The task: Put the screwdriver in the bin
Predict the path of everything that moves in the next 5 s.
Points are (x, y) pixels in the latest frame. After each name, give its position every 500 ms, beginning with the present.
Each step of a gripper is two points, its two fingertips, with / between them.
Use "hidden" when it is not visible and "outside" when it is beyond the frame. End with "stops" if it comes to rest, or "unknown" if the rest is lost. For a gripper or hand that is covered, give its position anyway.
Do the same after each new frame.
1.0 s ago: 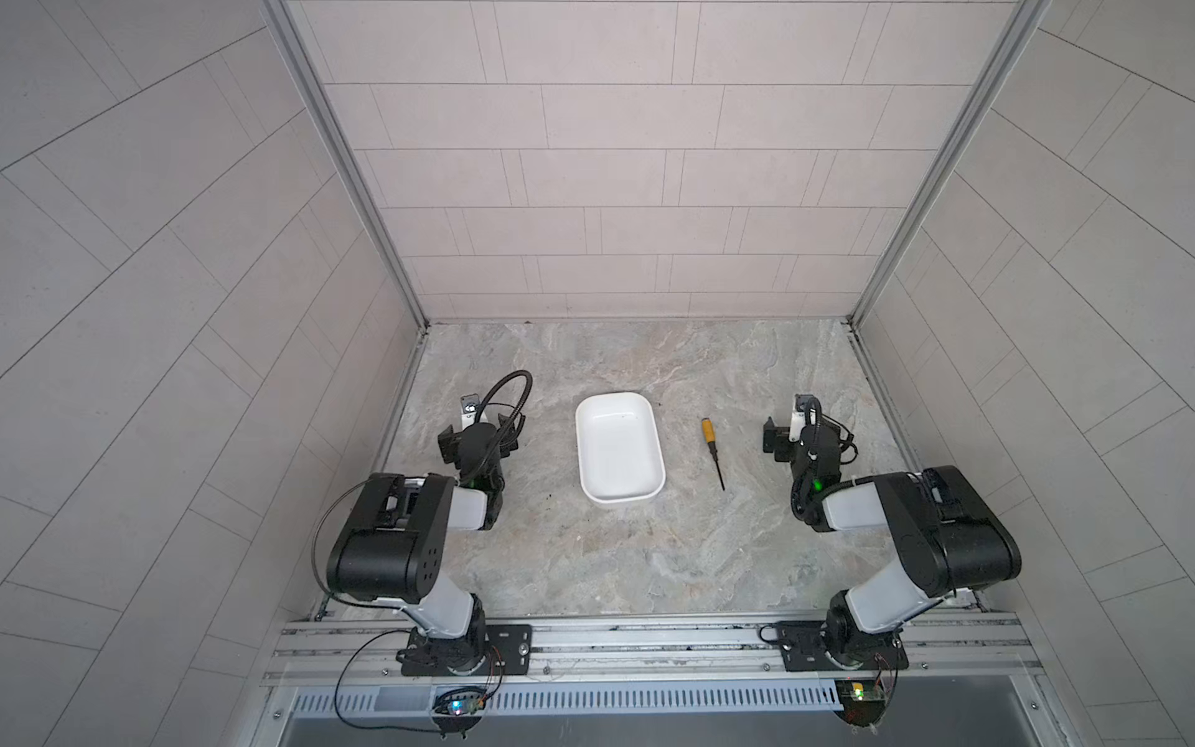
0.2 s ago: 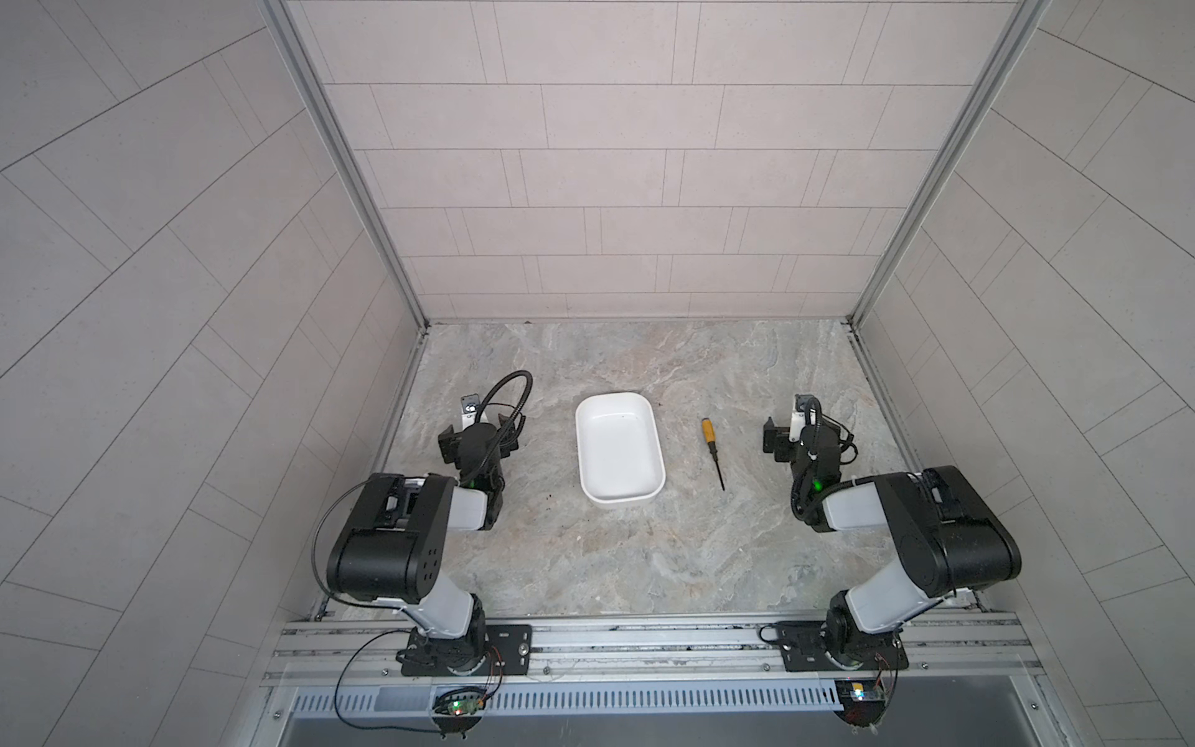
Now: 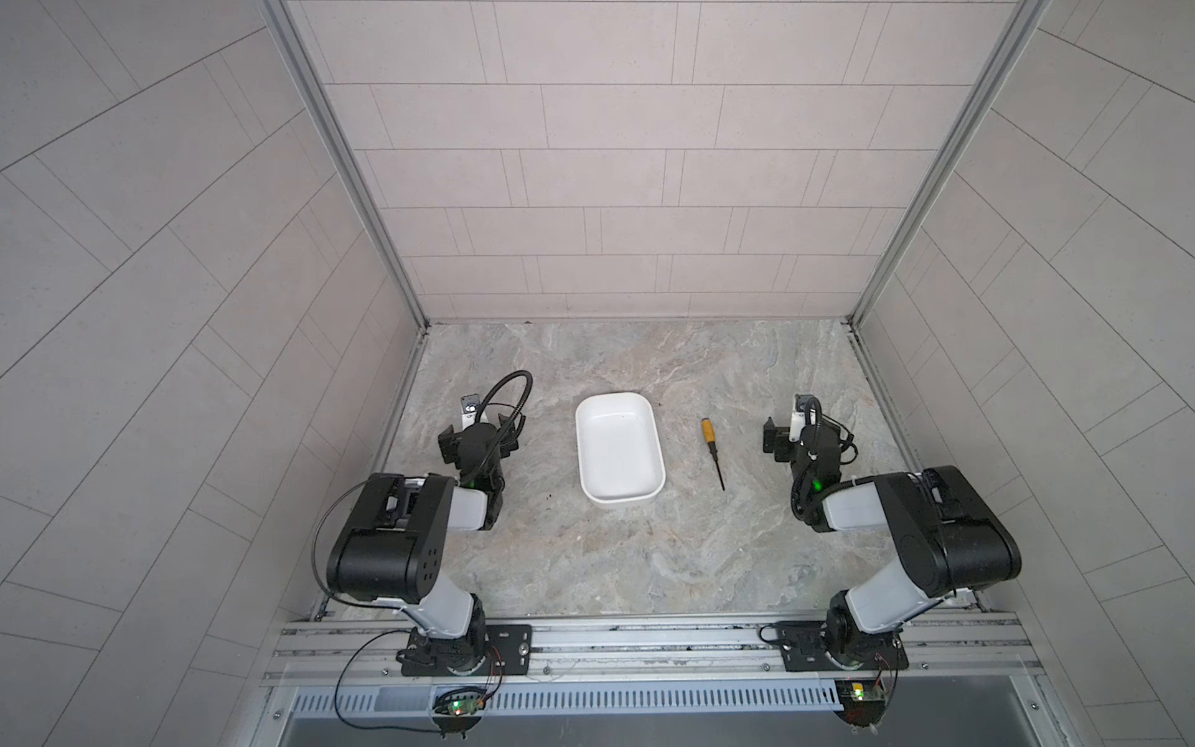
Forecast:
orange-handled screwdriver: (713, 452) (713, 452) (713, 452) (713, 452) (713, 452) (713, 452) (716, 453) (687, 454) (639, 454) (614, 463) (601, 463)
left gripper: (450, 431)/(517, 418) (450, 431)/(517, 418) (450, 431)/(517, 418) (466, 417)/(528, 410) (475, 429)/(534, 418) (485, 446)/(532, 445) (483, 453)/(529, 453) (483, 457)/(530, 457) (484, 458)/(530, 458) (484, 458)/(530, 458) (472, 398)/(536, 379)
right gripper: (769, 422)/(833, 424) (769, 422)/(833, 424) (769, 422)/(833, 424) (765, 410)/(827, 412) (744, 423)/(785, 408) (710, 438)/(733, 424) (707, 442)/(721, 437) (676, 443)/(689, 439) (627, 441)/(640, 437) (611, 428)/(633, 422) (752, 379)/(805, 372)

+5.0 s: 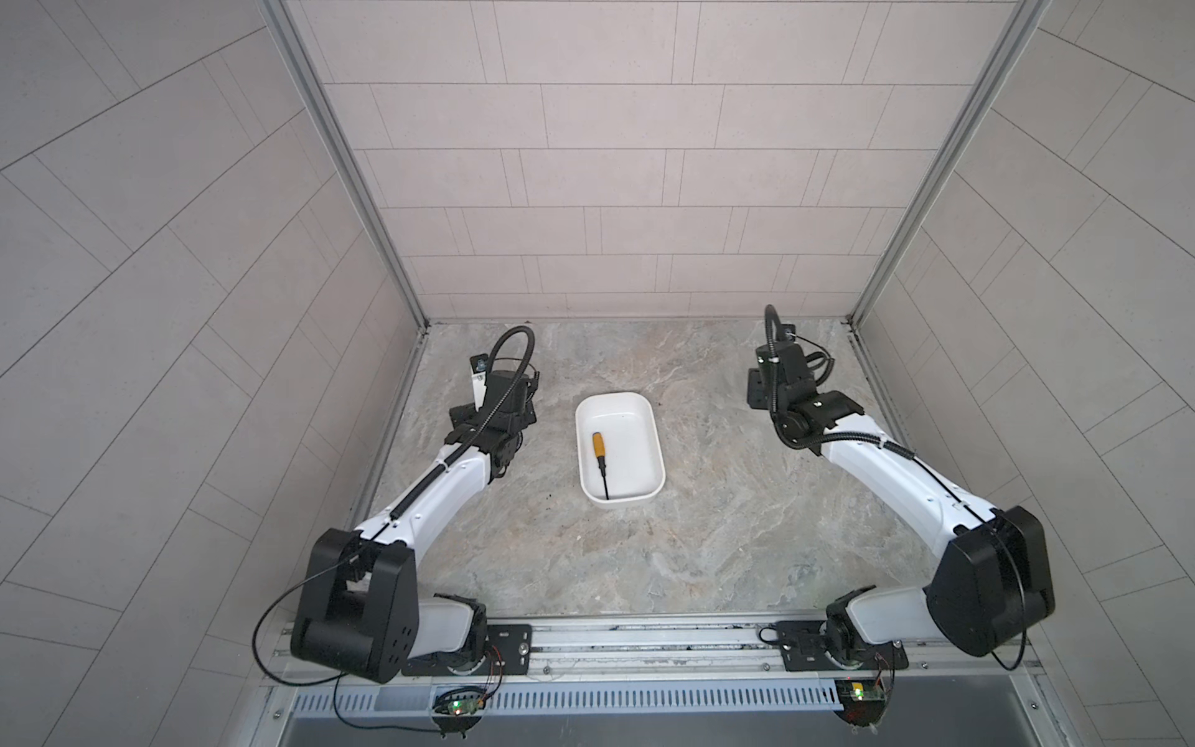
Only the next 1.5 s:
left gripper: (472, 398)/(536, 379) (465, 418)/(533, 401) (459, 433)/(526, 419) (459, 443)/(525, 433)
right gripper: (752, 379)/(805, 372) (774, 425)/(827, 427) (783, 425)/(844, 429) (779, 426)/(842, 431)

